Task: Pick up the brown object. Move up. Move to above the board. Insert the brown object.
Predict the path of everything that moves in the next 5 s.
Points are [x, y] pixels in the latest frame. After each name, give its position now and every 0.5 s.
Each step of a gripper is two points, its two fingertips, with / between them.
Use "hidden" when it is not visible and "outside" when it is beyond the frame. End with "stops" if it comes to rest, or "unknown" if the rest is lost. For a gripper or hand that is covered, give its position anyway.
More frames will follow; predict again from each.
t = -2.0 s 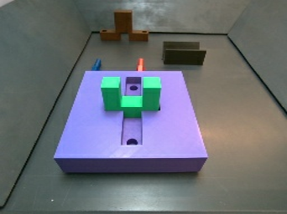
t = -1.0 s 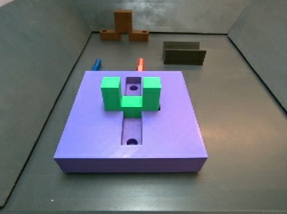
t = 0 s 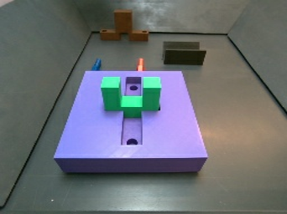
brown T-shaped block: [124, 28] [124, 28] [124, 28] [124, 28] [124, 28] [125, 26] [126, 24] [125, 23] [126, 16] [124, 0] hidden
gripper: outside outside [136, 9]/[113, 6] [136, 16]/[113, 14] [135, 23]/[113, 21] [130, 22]/[120, 21] [131, 19]/[121, 18] [130, 18]/[120, 17] [131, 9]/[120, 8] outside outside

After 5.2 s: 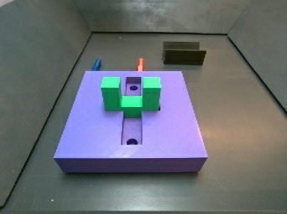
brown T-shaped block: hidden hidden hidden hidden [139, 7] [138, 25] [141, 31] [141, 40] [140, 53] [139, 66] [135, 70]
gripper: outside outside outside outside outside [146, 11]/[125, 6] [145, 13]/[131, 6] [139, 19]/[132, 10] [139, 40]/[138, 28] [137, 50]/[137, 39] [134, 59]/[136, 47]

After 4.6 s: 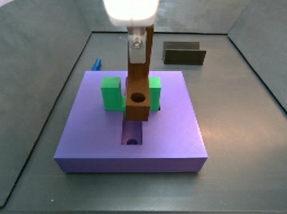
brown T-shaped block: [139, 69] [134, 70] [130, 71] [126, 75] [125, 82] [129, 88] [135, 89] [132, 94] [131, 96] [132, 99] [133, 103]
gripper: [137, 53]/[138, 41] [132, 59]/[135, 47] [125, 57]/[128, 45] [123, 64]/[126, 51] [121, 73]/[124, 60] [125, 76]/[126, 64] [134, 77]/[134, 65] [130, 84]/[131, 71] [129, 86]/[131, 74] [131, 87]/[132, 74] [134, 94]/[135, 82]

